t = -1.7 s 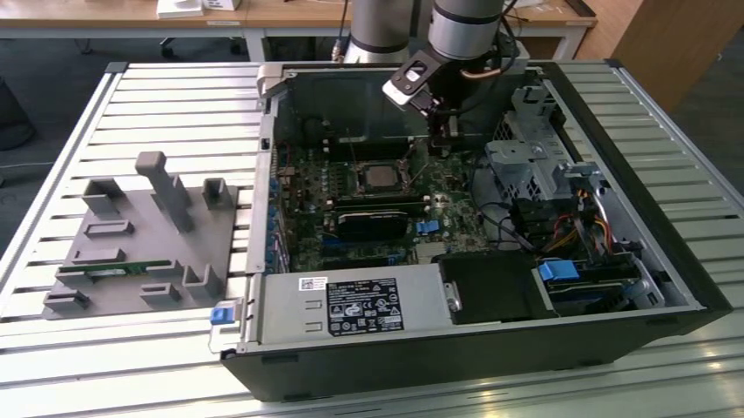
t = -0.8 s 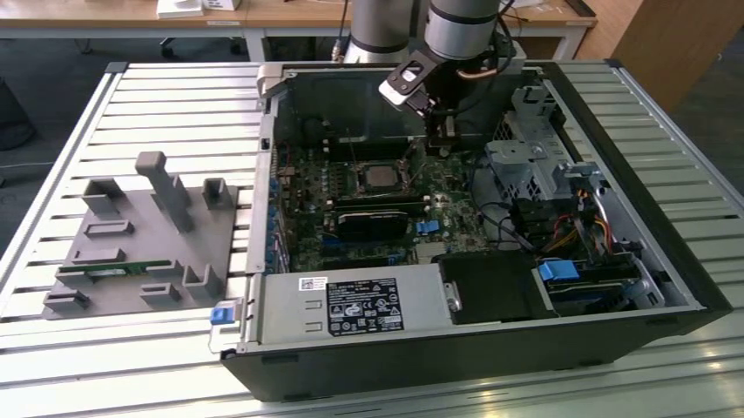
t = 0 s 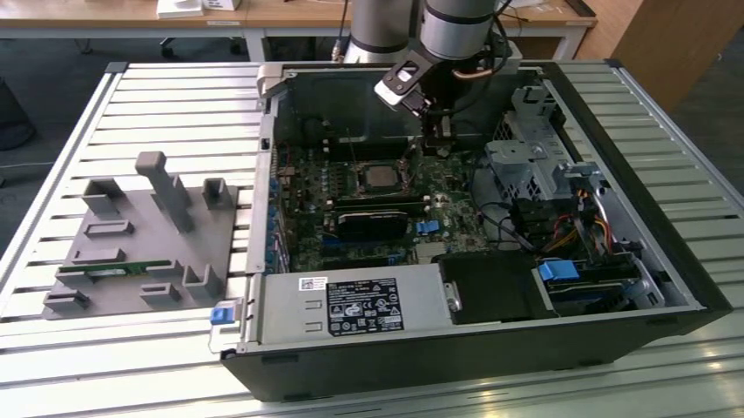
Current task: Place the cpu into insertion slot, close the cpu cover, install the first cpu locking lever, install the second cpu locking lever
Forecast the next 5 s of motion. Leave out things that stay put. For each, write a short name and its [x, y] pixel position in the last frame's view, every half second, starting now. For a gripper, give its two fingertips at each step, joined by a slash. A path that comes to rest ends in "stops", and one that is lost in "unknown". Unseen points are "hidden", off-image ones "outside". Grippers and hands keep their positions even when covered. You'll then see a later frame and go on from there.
gripper: [427, 163]/[427, 162] [425, 163]/[424, 163] [423, 163]/[423, 163] [421, 163]/[421, 163] [419, 163]/[419, 163] [417, 164]/[417, 163] [416, 164]/[415, 163] [414, 164]/[414, 164] [413, 164]/[413, 164] stops

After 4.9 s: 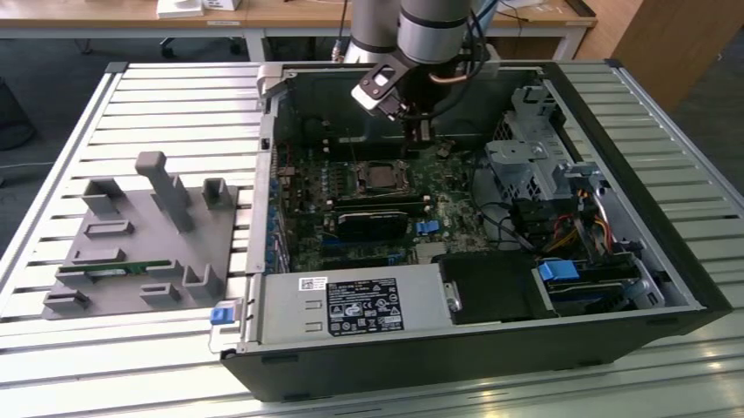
metal CPU socket cover: [400, 159] [398, 159] [397, 160] [395, 160] [394, 161] [392, 161] [390, 163] [387, 166] [384, 171] stops
gripper: [409, 167]/[409, 166] [404, 167]/[404, 167] [404, 167]/[404, 167] [403, 169]/[403, 169] [402, 170]/[402, 170] [400, 171]/[400, 171] [399, 174]/[399, 174] [394, 177]/[393, 176] [391, 178]/[390, 178] [388, 180]/[388, 180] [381, 181]/[381, 181]

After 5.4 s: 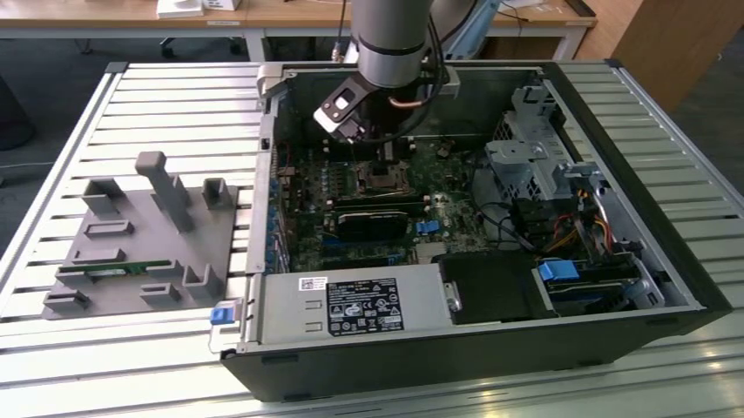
gripper: [380, 183]/[380, 183] [378, 184]/[378, 184] [377, 184]/[377, 184] [373, 184]/[373, 184] [370, 185]/[370, 184] stops

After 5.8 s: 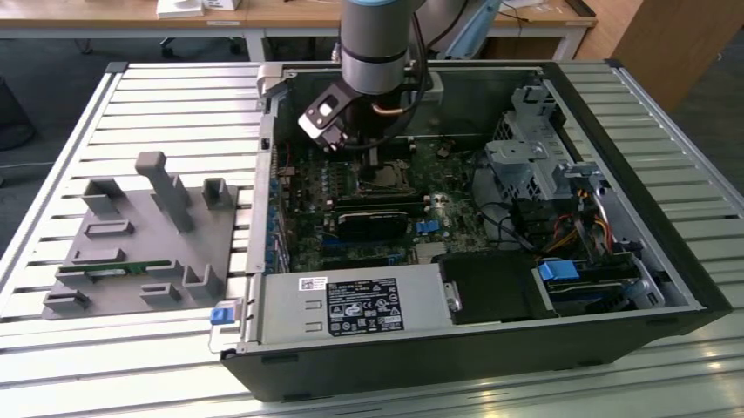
gripper: [368, 187]/[368, 186] [368, 185]/[368, 185] [371, 185]/[371, 185] [374, 185]/[374, 184] [377, 184]/[377, 184] [379, 184]/[379, 184] stops

